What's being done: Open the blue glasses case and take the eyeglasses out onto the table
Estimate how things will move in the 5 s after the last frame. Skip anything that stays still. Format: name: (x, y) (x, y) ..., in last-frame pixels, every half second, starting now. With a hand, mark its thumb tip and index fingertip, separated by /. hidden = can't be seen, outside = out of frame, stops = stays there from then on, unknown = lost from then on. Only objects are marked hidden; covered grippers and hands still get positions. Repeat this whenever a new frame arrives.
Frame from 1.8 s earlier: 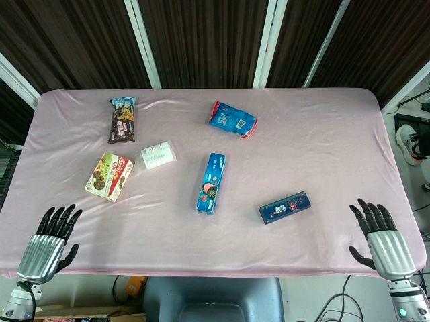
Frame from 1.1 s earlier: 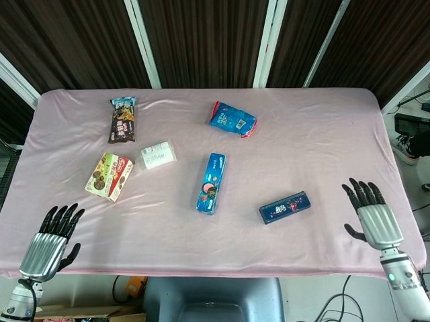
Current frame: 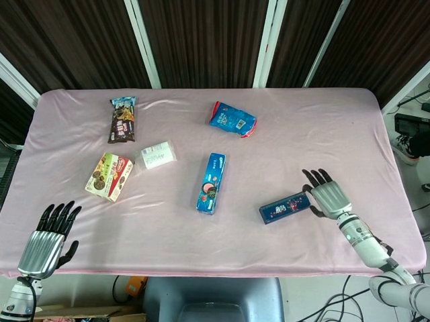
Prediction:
blue glasses case: (285, 207) (284, 208) (284, 208) (283, 204) (283, 201) (283, 201) (283, 201) (277, 210) (275, 226) (293, 234) (305, 229)
wire-rimmed eyeglasses: hidden hidden hidden hidden (282, 211) (282, 211) (282, 211) (282, 219) (287, 228) (299, 227) (302, 219)
right robot hand: (311, 207)/(304, 190) (306, 208)/(299, 191) (306, 207)/(299, 191) (300, 188)/(295, 176) (293, 176)/(288, 159) (292, 210)/(281, 182) (282, 226)/(270, 206) (283, 244)/(267, 224) (303, 264)/(286, 245) (328, 253)/(315, 235) (325, 230)/(316, 211)

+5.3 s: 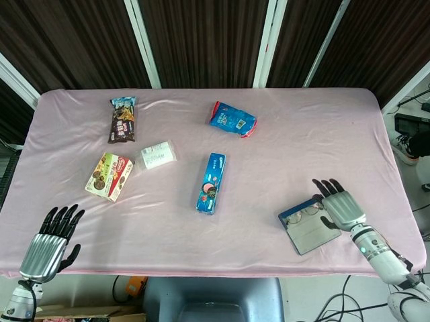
blue glasses case: (310, 225) (310, 225) (310, 225) (310, 225) (307, 224) (295, 220) (274, 212) (265, 202) (278, 189) (288, 182) (288, 181)
wire-rimmed eyeglasses: (303, 214) (303, 214) (303, 214) (303, 214) (301, 213) (291, 208) (272, 206) (267, 212) (272, 219) stops
right robot hand: (321, 217)/(313, 198) (310, 208)/(304, 195) (307, 209)/(302, 198) (305, 209)/(300, 199) (302, 207)/(299, 198) (293, 203)/(290, 194) (274, 197)/(271, 187) (267, 188)/(263, 178) (282, 175)/(279, 163) (287, 171)/(282, 150) (287, 200)/(280, 180)

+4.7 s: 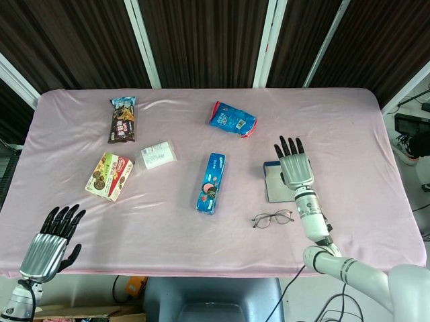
wire-rimmed eyeglasses: (273, 219) (273, 219) (273, 219) (273, 219) (273, 219) (275, 220) (261, 221) (212, 232) (193, 235) stops
left robot hand: (79, 245)/(85, 211) (78, 246)/(83, 212) (78, 246)/(83, 211) (77, 246)/(82, 211) (76, 246)/(81, 211) (75, 246)/(81, 212) (76, 246)/(81, 212) (73, 246)/(76, 211) stops
right robot hand: (282, 173)/(275, 145) (291, 223)/(284, 210) (289, 222)/(284, 211) (280, 219)/(276, 211) (277, 219)/(274, 212) (276, 219)/(273, 214) (263, 219)/(261, 214) (213, 229)/(211, 225) (196, 236)/(193, 228) (246, 233)/(234, 211) (326, 241)/(317, 206)

